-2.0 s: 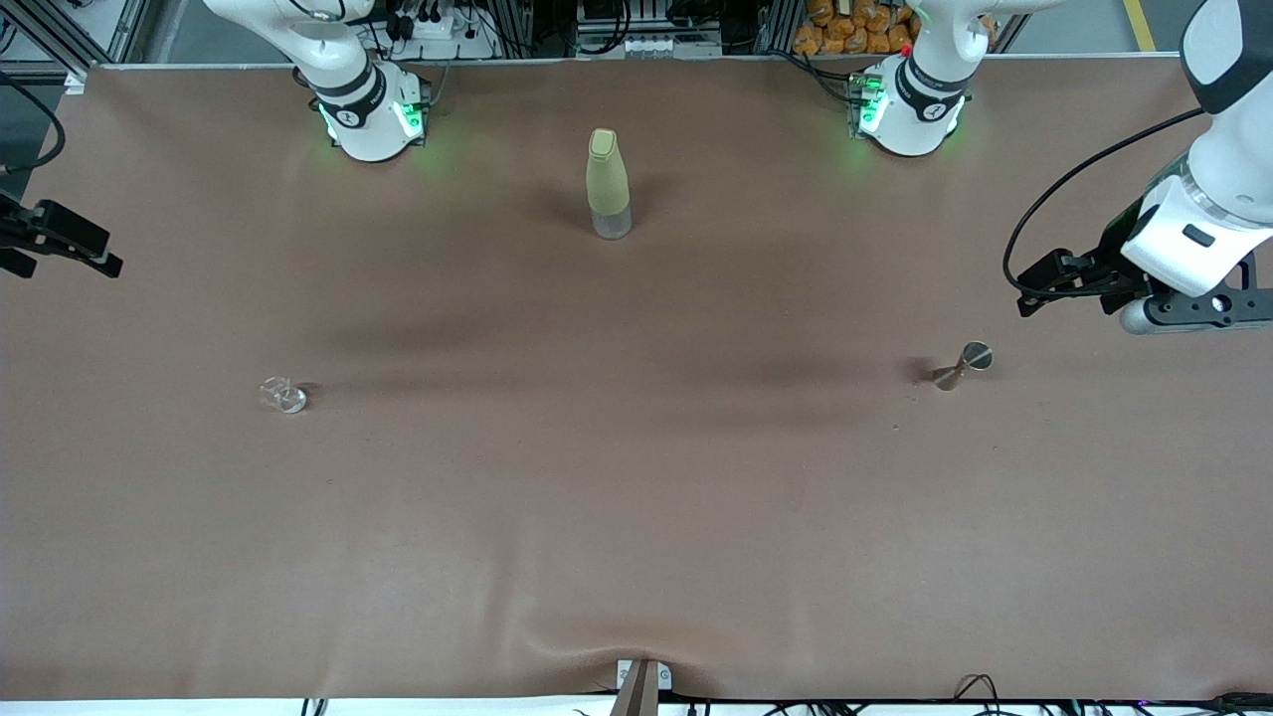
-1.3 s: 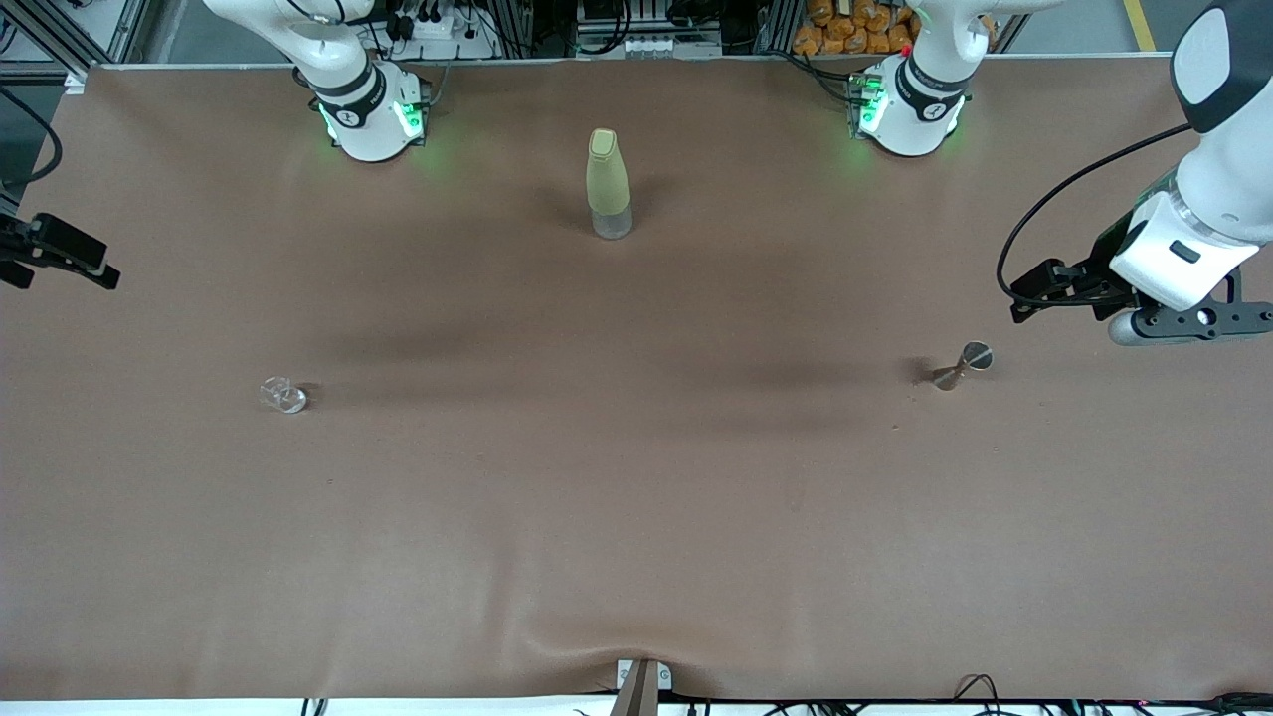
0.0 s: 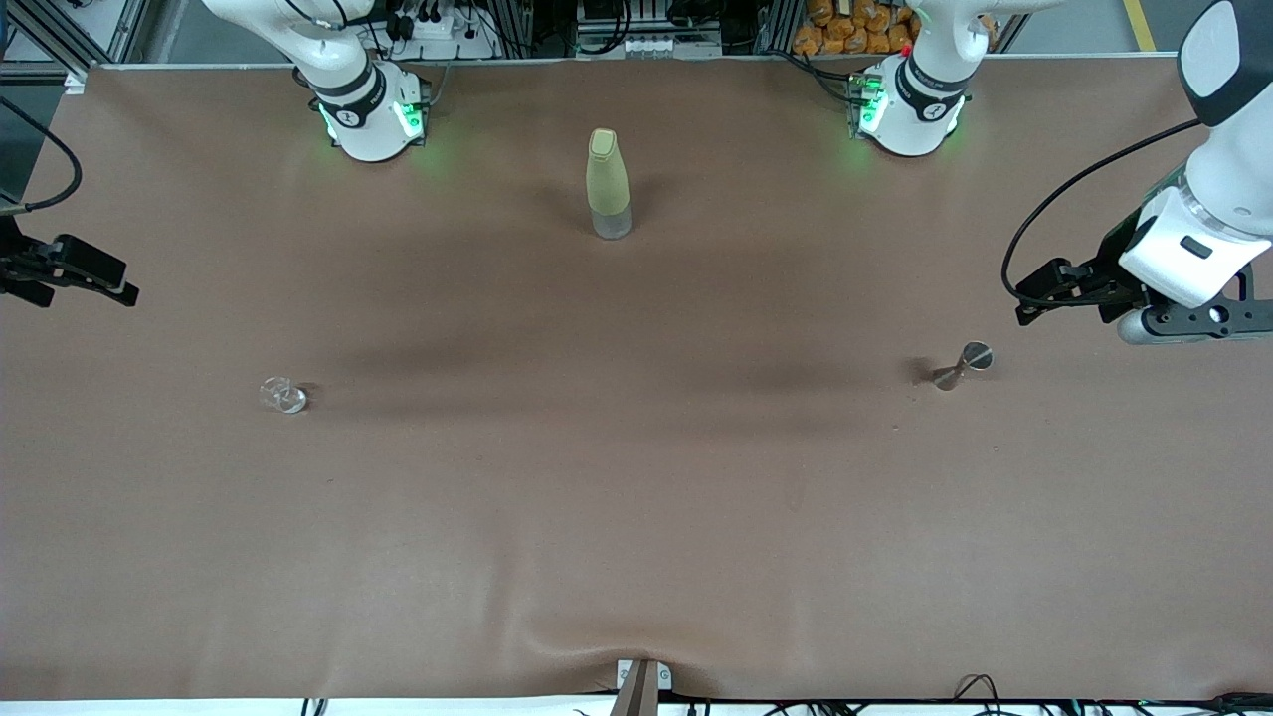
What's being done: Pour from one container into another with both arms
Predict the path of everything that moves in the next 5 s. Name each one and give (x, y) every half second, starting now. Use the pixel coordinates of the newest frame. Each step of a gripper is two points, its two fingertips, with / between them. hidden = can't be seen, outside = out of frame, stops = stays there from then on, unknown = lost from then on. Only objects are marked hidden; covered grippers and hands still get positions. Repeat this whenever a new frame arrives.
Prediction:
robot's left gripper: (1023, 320)/(1099, 316) (1023, 320)/(1098, 316) (1023, 320)/(1098, 316) (1023, 320)/(1098, 316) (1023, 320)/(1098, 316) (1028, 317)/(1106, 321) (1058, 318)/(1127, 345) (1062, 319)/(1106, 368) (1045, 319)/(1056, 381) (1029, 321)/(1029, 378) (1004, 326)/(1004, 380)
robot's right gripper: (53, 300)/(132, 299) (60, 301)/(139, 299) (58, 297)/(137, 296) (44, 293)/(123, 292) (63, 306)/(139, 302) (85, 333)/(151, 309) (105, 357)/(147, 312) (154, 354)/(165, 299) (193, 378)/(199, 319) (193, 396)/(203, 338) (223, 399)/(229, 343)

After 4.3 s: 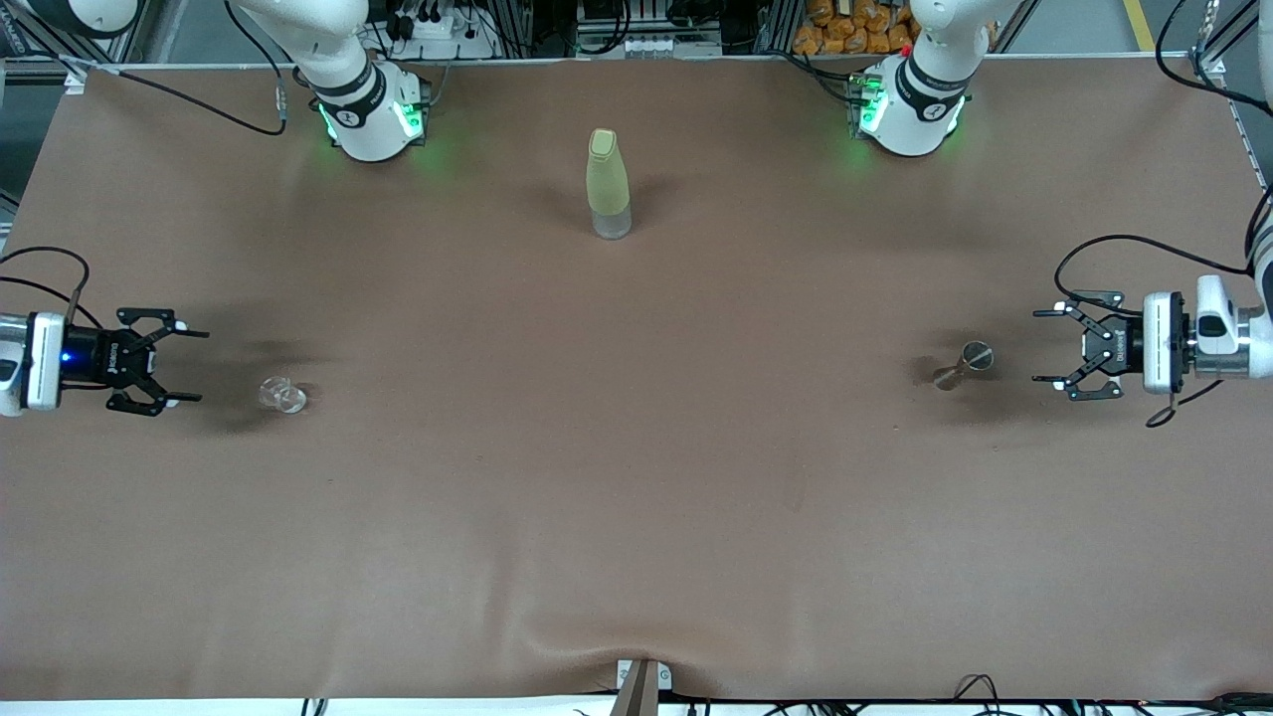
metal jigger: (963, 366) (963, 366) (963, 366) (963, 366) (963, 366) (963, 366) (963, 366) (962, 368) (959, 375) (945, 381) (904, 390)
robot's left gripper: (1035, 318)/(1035, 377) (1015, 324)/(1014, 378) (988, 331)/(988, 382) (972, 333)/(974, 382) (961, 339)/(963, 381) (956, 345)/(959, 383) (954, 350)/(957, 383) (953, 363)/(954, 375) (950, 371)/(951, 383) (940, 378)/(941, 390) (894, 394)/(895, 406)
robot's right gripper: (200, 395)/(207, 337) (216, 398)/(224, 341) (230, 402)/(237, 348) (243, 417)/(254, 365) (260, 423)/(269, 372) (268, 422)/(278, 371) (279, 423)/(288, 375) (281, 420)/(289, 379) stops

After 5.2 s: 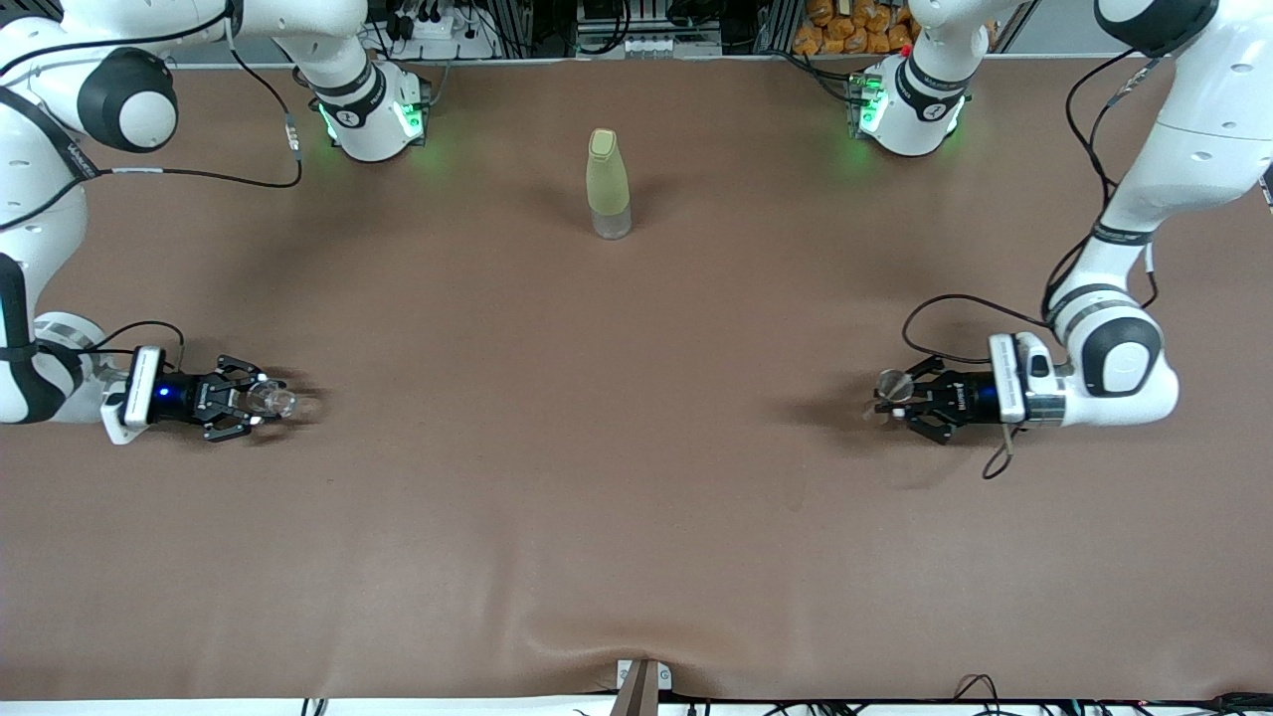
small clear glass cup: (276, 402) (284, 408) (315, 413) (371, 415) (428, 418) (476, 390) (525, 363) (564, 341) (570, 337) (575, 334) (581, 324)
metal jigger: (887, 394) (816, 402) (749, 398) (688, 382) (627, 366) (611, 368) (596, 370) (585, 372) stops
robot's left gripper: (874, 396)/(875, 409) (805, 406)/(807, 419) (740, 408)/(742, 421) (670, 391)/(672, 403) (622, 369)/(624, 381) (588, 365)/(590, 377) (578, 370)/(581, 381) stops
robot's right gripper: (277, 415)/(282, 387) (284, 419)/(286, 390) (306, 432)/(307, 400) (362, 455)/(365, 422) (438, 438)/(444, 405) (512, 407)/(519, 375) (551, 379)/(560, 347) (572, 358)/(581, 327) (584, 347)/(591, 317) (585, 344)/(590, 318) (592, 334)/(596, 312)

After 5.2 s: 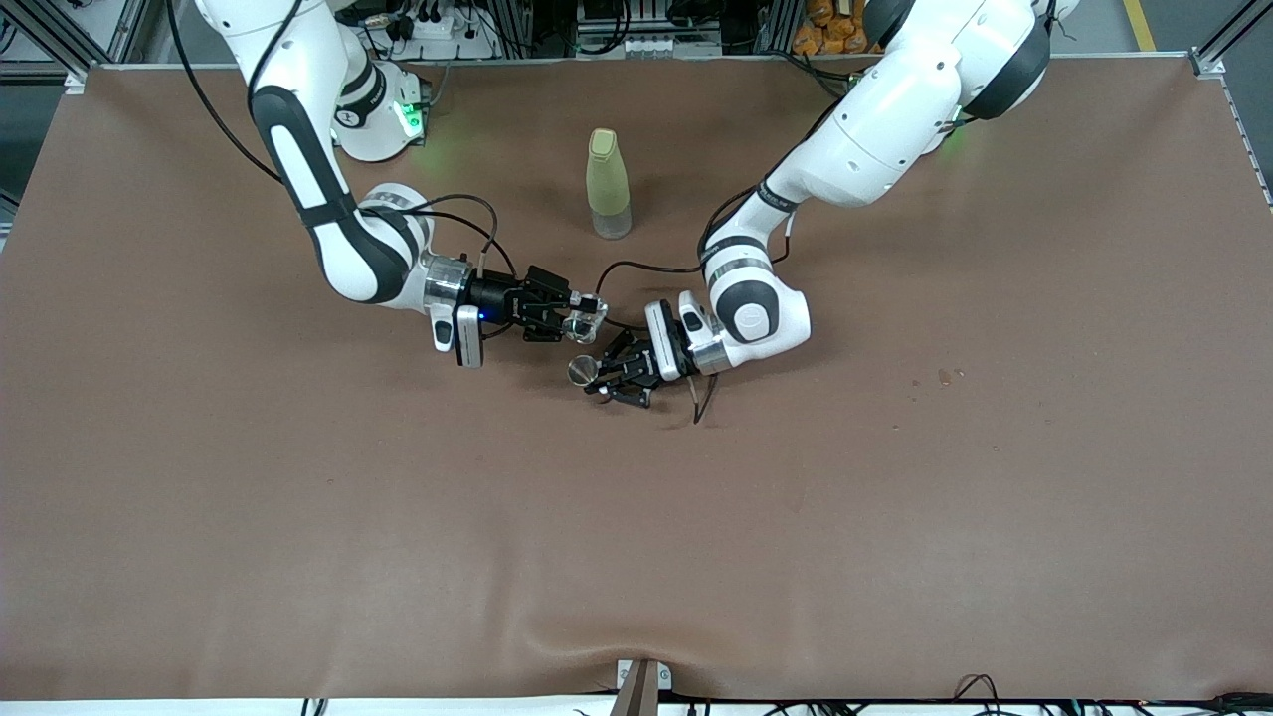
small clear glass cup: (585, 318) (585, 318) (584, 319) (580, 320) (579, 322) (578, 325) (576, 327) (569, 328) (472, 336) (356, 355) (283, 371)
metal jigger: (585, 376) (585, 376) (583, 375) (579, 372) (579, 374) (579, 374) (579, 374) (583, 380) (604, 396) (675, 395) (772, 381)
robot's left gripper: (582, 379)/(585, 391) (583, 379)/(585, 391) (581, 377)/(583, 388) (578, 375)/(580, 386) (578, 377)/(581, 388) (578, 377)/(581, 388) (578, 377)/(580, 388) (581, 382)/(583, 394) (597, 400)/(600, 411) (669, 411)/(673, 423) (760, 382)/(762, 395)
robot's right gripper: (596, 329)/(600, 308) (597, 327)/(600, 309) (596, 327)/(599, 310) (595, 327)/(597, 313) (593, 327)/(594, 317) (590, 330)/(590, 324) (588, 331)/(587, 327) (590, 330)/(588, 330) (498, 343)/(497, 331) (364, 366)/(363, 338) (276, 389)/(278, 358)

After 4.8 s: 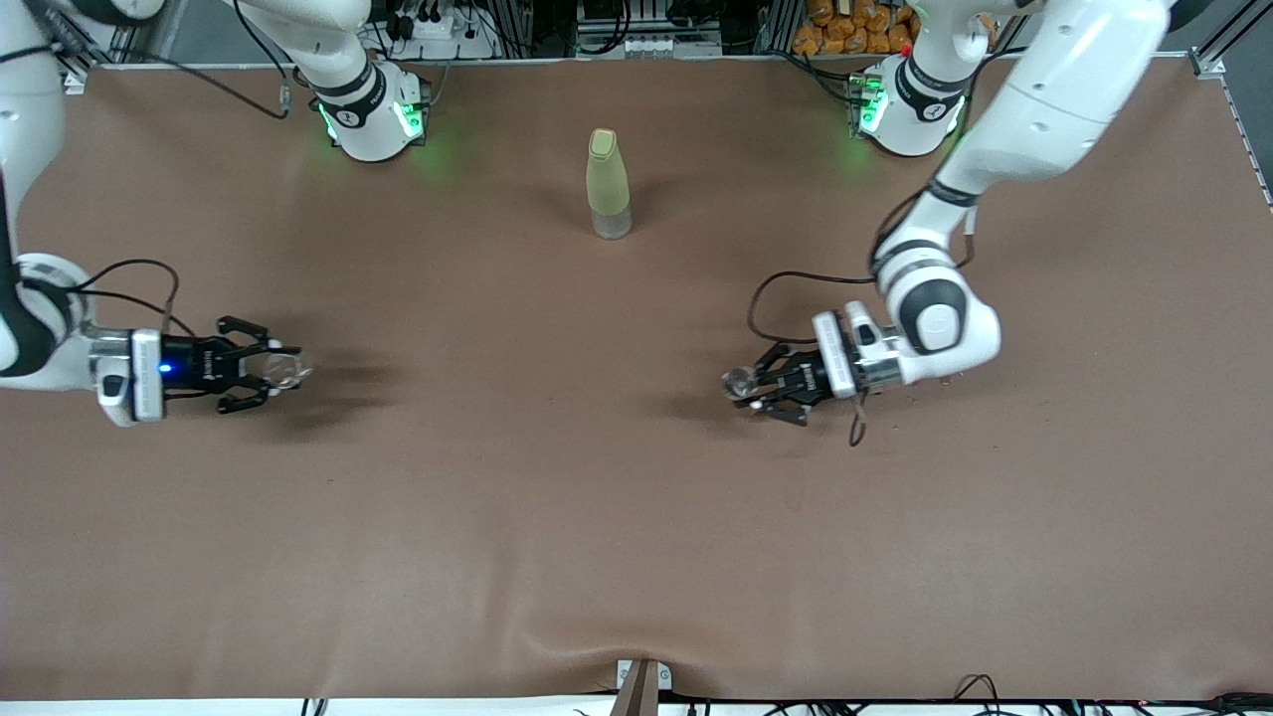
metal jigger: (738, 388) (848, 365) (928, 355) (945, 359) stops
robot's left gripper: (731, 394)/(734, 406) (836, 362)/(838, 374) (920, 351)/(922, 363) (940, 357)/(942, 368) (943, 363)/(946, 375) (939, 366)/(942, 378) (940, 362)/(944, 383) (957, 347)/(966, 399) (1058, 349)/(1064, 403) (1096, 345)/(1116, 389) (1038, 344)/(1091, 360)
robot's right gripper: (301, 383)/(302, 352) (272, 392)/(274, 362) (289, 397)/(291, 369) (293, 400)/(295, 365) (277, 403)/(279, 361) (221, 416)/(220, 359) (194, 424)/(185, 366) (163, 394)/(167, 336) (123, 337)/(165, 297) (67, 313)/(137, 294) (27, 279)/(108, 275)

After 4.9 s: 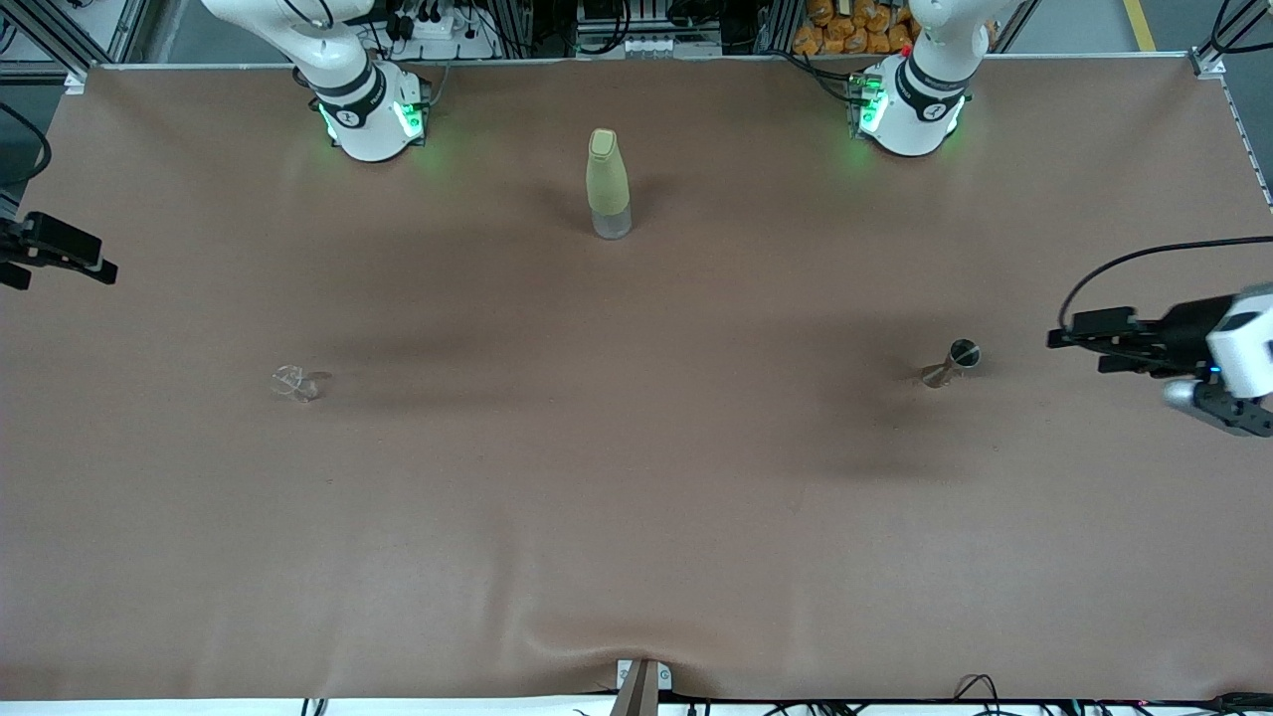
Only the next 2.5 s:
robot's left gripper: (1050, 343)/(1098, 364) (1010, 347)/(1076, 350) (1028, 361)/(1096, 353) (1041, 353)/(1111, 343) (1032, 333)/(1106, 322) (1024, 334)/(1097, 325)

